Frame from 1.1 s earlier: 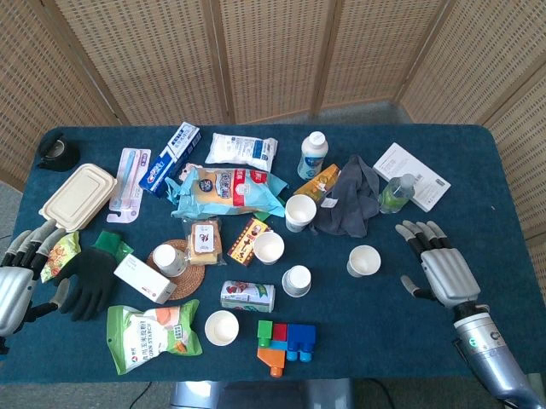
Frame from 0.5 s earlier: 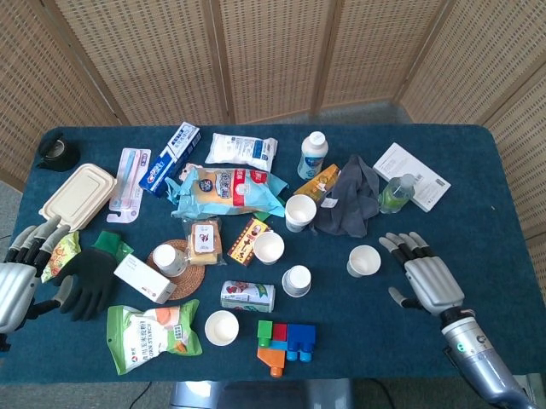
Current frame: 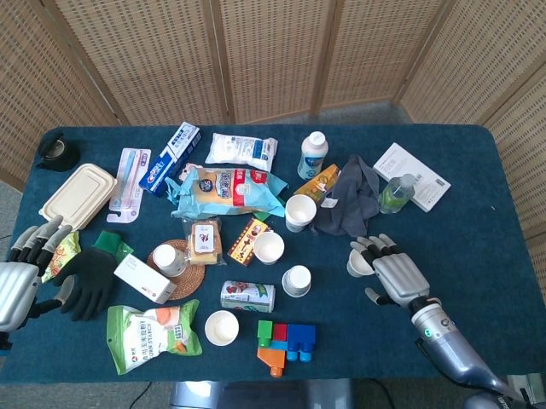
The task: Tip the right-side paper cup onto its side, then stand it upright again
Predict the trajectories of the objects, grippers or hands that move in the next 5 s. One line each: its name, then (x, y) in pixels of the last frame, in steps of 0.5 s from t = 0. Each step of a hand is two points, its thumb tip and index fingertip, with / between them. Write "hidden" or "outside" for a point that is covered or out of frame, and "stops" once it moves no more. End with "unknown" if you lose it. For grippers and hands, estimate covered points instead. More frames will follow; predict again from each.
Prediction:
white paper cup: (363, 261) (363, 261) (363, 261) (363, 262) (354, 257) (354, 252) (366, 249) (382, 256) (382, 254) (378, 248) (376, 244)
left robot hand: (71, 277)/(70, 227) (67, 276)/(65, 227) (66, 277)/(64, 227) (63, 277)/(60, 227) stops
right robot hand: (368, 290)/(352, 244) (360, 284)/(344, 239) (359, 279)/(347, 240) (357, 272)/(349, 248) (356, 262)/(348, 239) (362, 255)/(355, 232) (375, 256)/(369, 230) (391, 257)/(392, 217) (395, 268)/(387, 225) (392, 273)/(378, 232) (386, 278)/(373, 237)

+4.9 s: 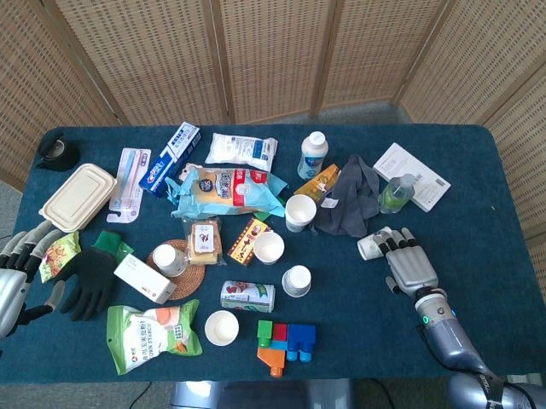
white paper cup: (376, 244) (376, 244) (376, 244) (377, 244) (378, 245) (377, 245) (364, 251) (355, 254) (355, 256) (363, 257) (363, 259)
right robot hand: (387, 278)/(374, 238) (383, 277)/(369, 236) (372, 273)/(355, 233) (374, 268)/(359, 233) (373, 265)/(362, 230) (371, 262)/(360, 232) (359, 264)/(350, 239) (351, 264)/(345, 238) (354, 263)/(347, 239) (366, 262)/(359, 229) (379, 254)/(370, 216)

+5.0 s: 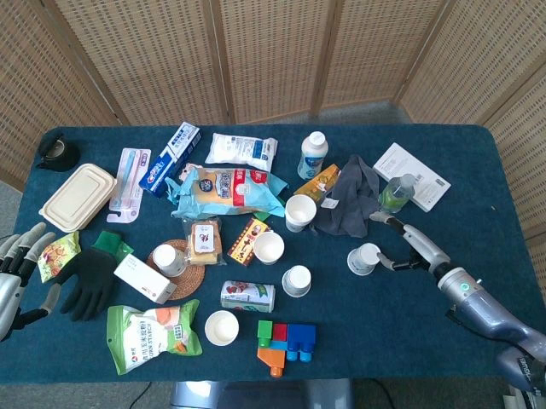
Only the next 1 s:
left robot hand: (57, 285)/(54, 233) (65, 291)/(62, 240) (73, 293)/(72, 245)
right robot hand: (379, 254)/(370, 216) (400, 250)/(392, 210) (445, 266)/(445, 223)

